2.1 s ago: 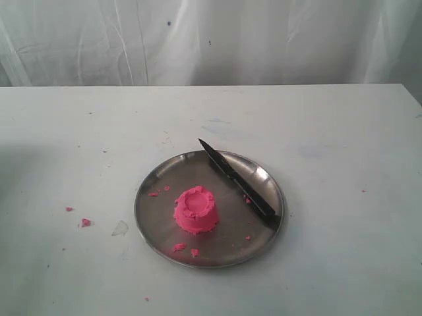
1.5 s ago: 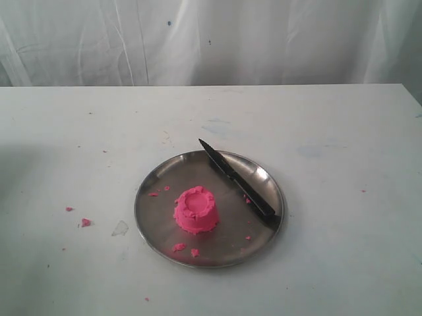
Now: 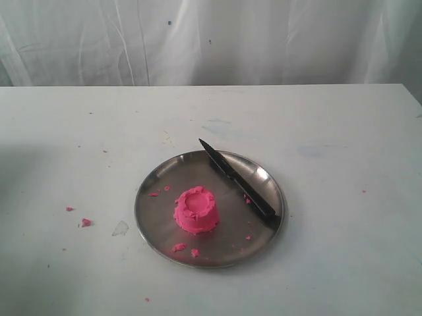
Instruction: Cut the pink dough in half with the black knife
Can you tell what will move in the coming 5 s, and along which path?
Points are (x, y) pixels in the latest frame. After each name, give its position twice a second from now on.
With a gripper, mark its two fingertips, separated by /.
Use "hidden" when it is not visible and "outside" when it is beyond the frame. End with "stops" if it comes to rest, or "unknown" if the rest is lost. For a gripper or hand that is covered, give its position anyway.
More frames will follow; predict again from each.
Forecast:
black knife: (237, 178) (237, 178) (237, 178) (237, 178) (237, 178) (237, 176) (237, 175) (240, 187) (251, 220) (251, 219) (253, 215)
robot's right gripper: outside (380, 110)/(380, 110) (294, 172)/(294, 172) (259, 183)/(279, 174) (251, 210)/(269, 202) (254, 209)/(266, 203) (254, 201)/(266, 196) (259, 216)/(272, 211) (275, 256)/(288, 250) (274, 256)/(288, 250) (280, 270)/(294, 264)

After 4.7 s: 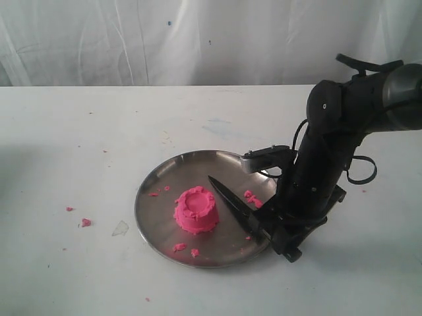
black knife: (251, 218) (255, 213) (253, 209) (249, 209) (253, 222) stops
robot's right gripper: (274, 254)/(287, 248) (278, 265)/(291, 259) (275, 257)/(288, 251) (272, 240)/(285, 234) (277, 254)/(291, 247) (269, 240)/(288, 232) (303, 207)/(323, 200) (289, 215)/(302, 222) (277, 229)/(289, 237) (264, 244)/(276, 251) (264, 245)/(276, 251)

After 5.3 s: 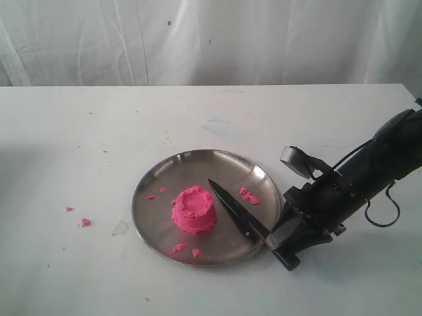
black knife: (252, 223) (249, 223) (250, 223) (251, 223) (251, 216) (251, 215) (251, 215) (251, 215) (253, 213) (251, 188) (252, 176)
robot's right gripper: (265, 246)/(277, 252) (268, 248)/(275, 251) (267, 248)/(275, 252) (265, 254)/(275, 259) (265, 249)/(273, 253) (264, 247)/(274, 253) (267, 246)/(277, 251) (267, 245)/(276, 250) (268, 246)/(275, 249) (271, 219)/(277, 221) (272, 210)/(281, 208)

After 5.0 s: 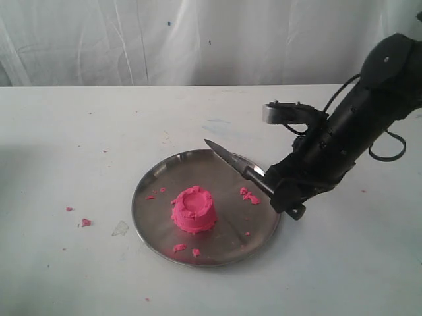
black knife: (252, 176) (243, 175) (241, 175) (239, 175) (239, 180) (242, 179) (234, 174) (222, 183) (225, 194) (233, 193) (229, 202)
robot's left gripper: outside outside outside outside outside (103, 98)/(105, 99) (100, 139)/(102, 140) (69, 143)/(71, 145) (130, 159)/(132, 160) stops
robot's right gripper: (272, 210)/(281, 208) (269, 210)/(279, 204) (268, 210)/(278, 204) (263, 209)/(273, 205) (264, 213)/(274, 208) (265, 215)/(274, 210) (272, 205)/(280, 197) (254, 209)/(261, 200) (259, 220)/(265, 210) (272, 223)/(279, 212) (265, 240)/(271, 230)

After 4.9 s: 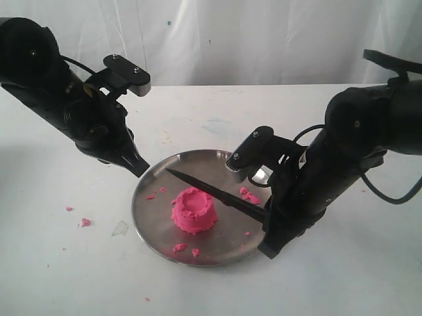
black knife: (229, 199) (225, 210) (225, 214) (225, 215) stops
robot's left gripper: (131, 159)/(133, 160) (132, 159)/(134, 161) (158, 178)/(159, 179) (165, 181)/(167, 182) (173, 178)/(175, 179) (175, 192)/(177, 192) (175, 185)/(177, 186) (175, 179)/(177, 180) (176, 194)/(178, 195) stops
robot's right gripper: (266, 233)/(273, 223) (263, 242)/(269, 232) (263, 246)/(269, 236) (263, 247)/(269, 236) (264, 251)/(269, 241) stops

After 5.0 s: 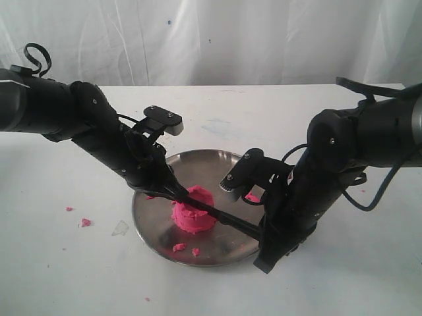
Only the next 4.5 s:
robot's left gripper: (175, 196)/(176, 197) (173, 201)/(175, 202) (166, 187)/(168, 187) (167, 188)/(168, 189) (167, 192)/(169, 193) (167, 198)/(168, 199) (165, 201)/(167, 202) stops

